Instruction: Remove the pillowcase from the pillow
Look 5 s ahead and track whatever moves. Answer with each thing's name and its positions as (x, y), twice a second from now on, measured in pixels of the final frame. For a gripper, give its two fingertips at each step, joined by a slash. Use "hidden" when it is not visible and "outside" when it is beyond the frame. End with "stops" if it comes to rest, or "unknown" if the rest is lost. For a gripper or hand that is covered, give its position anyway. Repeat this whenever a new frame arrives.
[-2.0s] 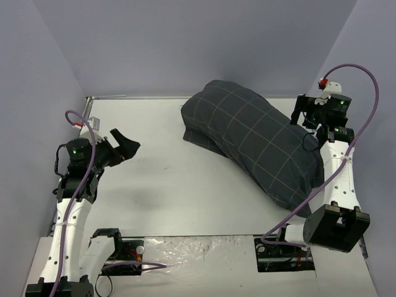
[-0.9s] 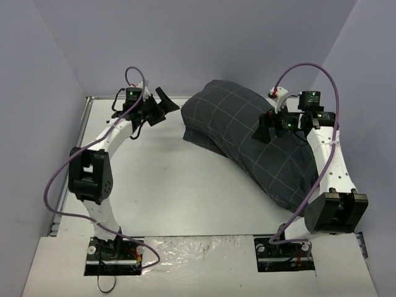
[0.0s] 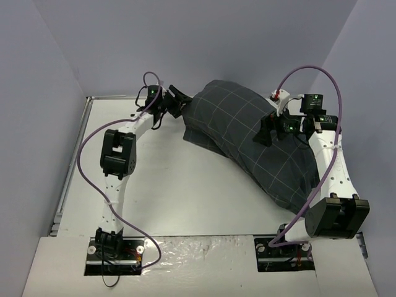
dark checked pillowcase: (255, 142) (249, 145) (243, 157) (243, 158) (243, 158) (243, 157) (246, 157) (249, 158) (248, 158) (250, 158) (251, 157)
white pillow: hidden hidden hidden (241, 155) (241, 155) (242, 155) (244, 155) (247, 155) (245, 155) (248, 155) (249, 155)
robot's left gripper: (190, 110)/(195, 101) (179, 125)/(179, 124) (172, 166)/(175, 162) (145, 165)/(158, 151) (155, 162)/(164, 152) (163, 165)/(173, 157) (167, 160)/(177, 151) (178, 162)/(188, 154) (172, 163)/(179, 154) (177, 161)/(184, 153) (190, 156)/(191, 155)
robot's right gripper: (253, 140)/(268, 128) (261, 133)/(279, 124) (269, 121)/(290, 120) (268, 126)/(285, 124) (270, 132)/(288, 126) (268, 134)/(286, 129) (268, 137)/(285, 132) (267, 137)/(284, 132) (267, 137)/(285, 132) (267, 137)/(284, 131) (266, 141)/(283, 134)

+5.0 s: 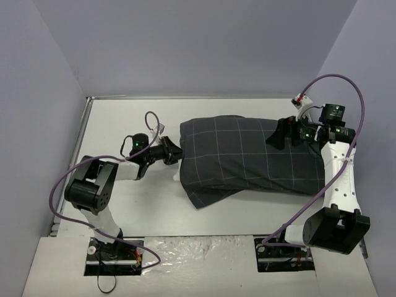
dark checked pillowcase: (251, 157) (218, 150) (199, 150) (199, 150) (199, 149) (198, 143) (186, 145) (197, 152) (197, 151) (196, 147) (199, 147)
white pillow: (249, 155) (214, 148) (196, 148) (196, 148) (196, 147) (191, 141) (178, 144) (191, 151) (192, 150) (191, 146) (193, 146)
robot's left gripper: (190, 155)/(191, 154) (140, 136)/(141, 135) (130, 147)/(130, 146) (130, 147)/(131, 145) (129, 143)/(130, 142) (120, 130)/(121, 129) (117, 141)/(117, 140) (129, 158)/(130, 157) (129, 156)/(129, 154) (125, 144)/(126, 143) (116, 131)/(116, 129)
robot's right gripper: (266, 141)/(283, 134) (271, 146)/(288, 135) (272, 174)/(280, 157) (272, 180)/(274, 169) (284, 168)/(284, 167) (318, 129)/(319, 129) (301, 156)/(303, 155) (283, 163)/(293, 144) (278, 175)/(278, 154) (288, 139)/(289, 138) (299, 112)/(300, 111)

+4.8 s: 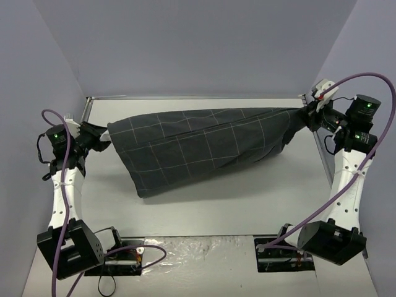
dark checked pillowcase: (199, 145) (200, 151) (200, 153) (203, 160) (204, 173) (204, 172) (207, 169) (221, 164) (234, 161) (232, 165) (231, 166)
white pillow: (192, 144) (193, 150) (194, 151) (196, 160) (196, 175) (198, 173) (200, 169) (215, 163) (228, 162) (226, 165) (225, 166)
robot's left gripper: (118, 130)/(118, 129) (120, 146)/(120, 145) (119, 145)/(119, 143) (118, 168)/(121, 153) (108, 165)/(113, 149) (132, 156)/(136, 142) (145, 141)/(148, 132) (153, 117)/(155, 114) (161, 141)/(165, 136) (139, 147)/(148, 140) (138, 155)/(147, 147)
robot's right gripper: (296, 111)/(297, 110) (295, 138)/(296, 137) (304, 136)/(306, 136) (295, 150)/(303, 144) (281, 122)/(296, 119) (255, 118)/(272, 126) (236, 132)/(237, 133) (258, 105)/(259, 104) (258, 129)/(259, 128) stops

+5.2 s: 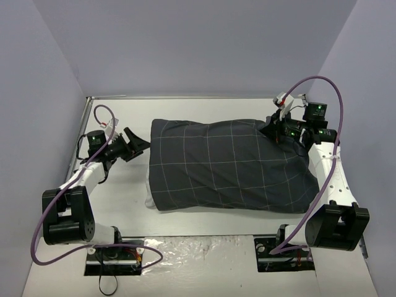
dark checked pillowcase: (231, 166) (233, 166) (228, 166) (218, 165) (210, 163) (210, 163) (209, 163) (209, 163) (213, 163) (220, 163) (222, 163)
white pillow: (225, 166) (227, 166) (221, 166) (212, 164) (204, 162) (204, 163) (204, 163) (204, 163) (207, 163) (213, 163) (215, 163)
robot's left gripper: (143, 151)/(151, 144) (153, 146)/(158, 141) (167, 142)/(168, 140) (145, 131)/(145, 130) (143, 132)/(143, 132) (142, 134)/(142, 133) (142, 134)/(142, 134) (142, 134)/(142, 134) (141, 136)/(142, 133) (141, 136)/(142, 134) (138, 141)/(140, 137)
robot's right gripper: (259, 132)/(259, 131) (259, 132)/(259, 131) (258, 133)/(259, 132) (259, 133)/(260, 132) (258, 132)/(272, 125) (266, 136)/(278, 127) (267, 141)/(280, 127) (268, 143)/(269, 142) (279, 135)/(280, 134) (287, 132)/(288, 132) (286, 134)/(287, 134)

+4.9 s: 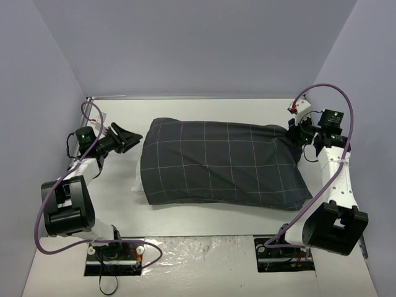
dark checked pillowcase: (222, 163) (222, 163) (224, 163) (224, 163) (225, 163) (221, 163) (200, 161) (186, 160) (187, 160) (196, 157) (218, 148)
white pillow: (215, 163) (215, 163) (217, 163) (218, 163) (218, 163) (215, 162) (193, 160) (178, 159) (179, 159) (181, 155) (186, 144)
robot's left gripper: (140, 140)/(142, 136) (138, 154)/(141, 150) (144, 152)/(149, 147) (145, 150)/(149, 145) (149, 150)/(153, 144) (154, 146)/(154, 146) (115, 140)/(115, 140) (110, 137)/(111, 137) (112, 138)/(113, 138) (113, 136)/(113, 136) (114, 126)/(114, 125)
robot's right gripper: (286, 134)/(287, 134) (286, 134)/(287, 134) (286, 134)/(287, 134) (286, 134)/(287, 134) (285, 134)/(286, 133) (284, 135)/(285, 134) (293, 133)/(294, 132) (278, 138)/(294, 131) (256, 147)/(267, 131) (259, 140)/(260, 139) (302, 133)/(304, 132)

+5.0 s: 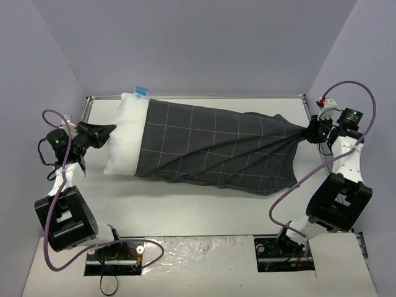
dark checked pillowcase: (219, 148) (215, 152) (215, 153) (215, 153) (214, 150) (224, 139) (228, 141) (229, 140) (215, 132) (220, 133) (226, 144)
white pillow: (186, 143) (188, 151) (188, 152) (188, 152) (189, 151) (208, 143) (212, 147) (214, 145) (193, 130) (188, 127) (191, 138)
robot's left gripper: (114, 126)/(114, 125) (115, 140)/(115, 132) (107, 148)/(116, 135) (106, 175)/(118, 159) (113, 171)/(125, 157) (125, 157)/(142, 152) (136, 179)/(151, 172) (154, 175)/(161, 165) (130, 132)/(130, 131) (114, 110)/(115, 108) (122, 132)/(123, 130)
robot's right gripper: (303, 134)/(304, 134) (301, 138)/(309, 136) (282, 170)/(292, 152) (276, 194)/(280, 173) (270, 176)/(270, 175) (297, 137)/(298, 136) (295, 145)/(296, 144) (291, 147)/(292, 146) (293, 144)/(294, 143) (303, 144)/(304, 143) (311, 156)/(312, 156)

